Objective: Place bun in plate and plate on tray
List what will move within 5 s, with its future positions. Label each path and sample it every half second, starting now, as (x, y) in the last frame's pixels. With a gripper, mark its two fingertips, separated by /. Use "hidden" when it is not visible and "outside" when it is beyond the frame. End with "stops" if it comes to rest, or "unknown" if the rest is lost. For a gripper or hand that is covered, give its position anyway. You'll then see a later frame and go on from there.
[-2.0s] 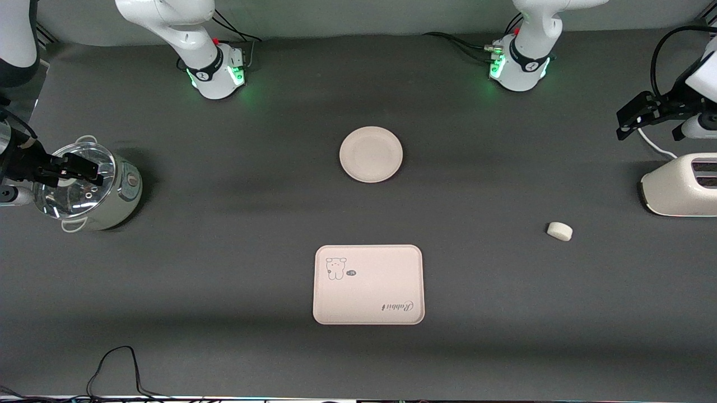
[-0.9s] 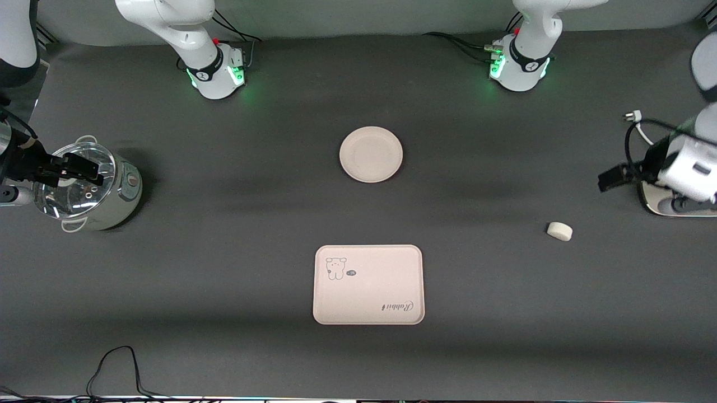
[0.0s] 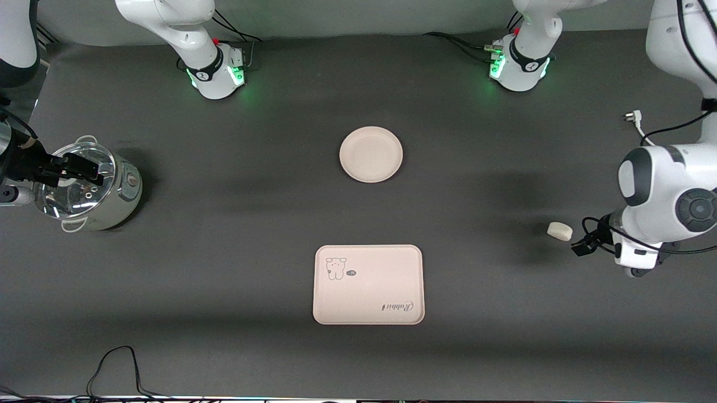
small white bun: (559, 231) (559, 231) (559, 229) (550, 224) (511, 206) hidden hidden hidden hidden hidden (371, 163)
robot's left gripper: (575, 246)/(601, 226) (564, 244)/(586, 225) (560, 239)/(574, 227) (554, 233)/(559, 229) (510, 215)/(520, 211) (406, 178)/(416, 176) (368, 164)/(377, 162) (366, 166)/(379, 162) (359, 166)/(385, 158) (369, 172)/(400, 164) (444, 189)/(483, 185)
robot's right gripper: (59, 183)/(100, 182) (59, 183)/(100, 182) (59, 183)/(100, 182) (60, 183)/(101, 181) (60, 183)/(101, 181) (60, 182)/(100, 181) (59, 182)/(100, 181) (60, 182)/(101, 181) (60, 182)/(101, 181) (61, 182)/(101, 181) (80, 172)/(119, 172)

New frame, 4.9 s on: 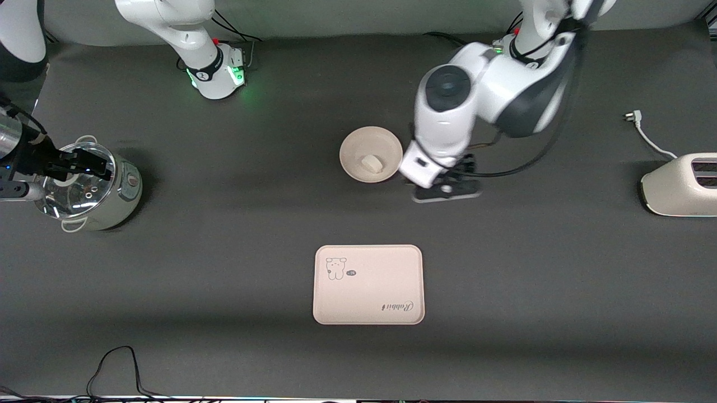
robot's left gripper: (417, 185)/(455, 181) (545, 184)/(592, 182) (625, 181)/(673, 180) (612, 176)/(658, 176) (600, 171)/(646, 172) stops
robot's right gripper: (68, 177)/(108, 176) (150, 146)/(188, 149) (267, 107)/(304, 112) (317, 107)/(353, 108) (320, 131)/(351, 127) (327, 145)/(354, 141) (329, 152)/(355, 149) (336, 153)/(349, 151) (341, 153)/(345, 153) stops

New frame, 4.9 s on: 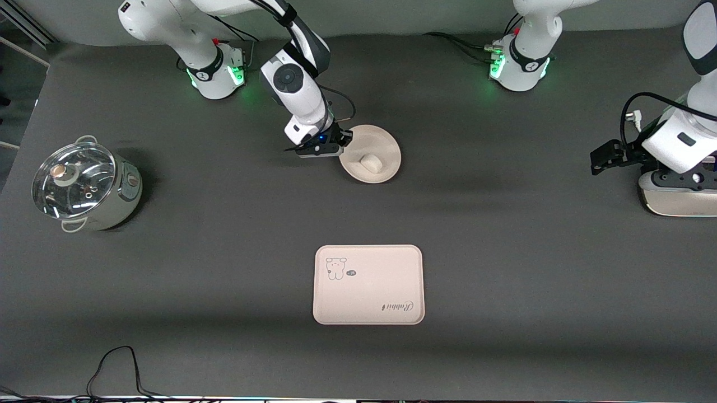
small white bun: (371, 163) (372, 162) (373, 160) (375, 182) (381, 240) (382, 282) (377, 296) stops
round cream plate: (370, 153) (370, 151) (370, 149) (373, 171) (380, 228) (382, 270) (377, 284) stops
robot's right gripper: (340, 150)/(341, 150) (337, 137)/(339, 137) (336, 128)/(338, 127) (342, 174)/(344, 174) (351, 235)/(352, 235) (346, 270)/(348, 270) (345, 278)/(347, 279) (340, 280)/(353, 282) (326, 262)/(354, 266) (211, 212)/(247, 213) (115, 183)/(156, 179)

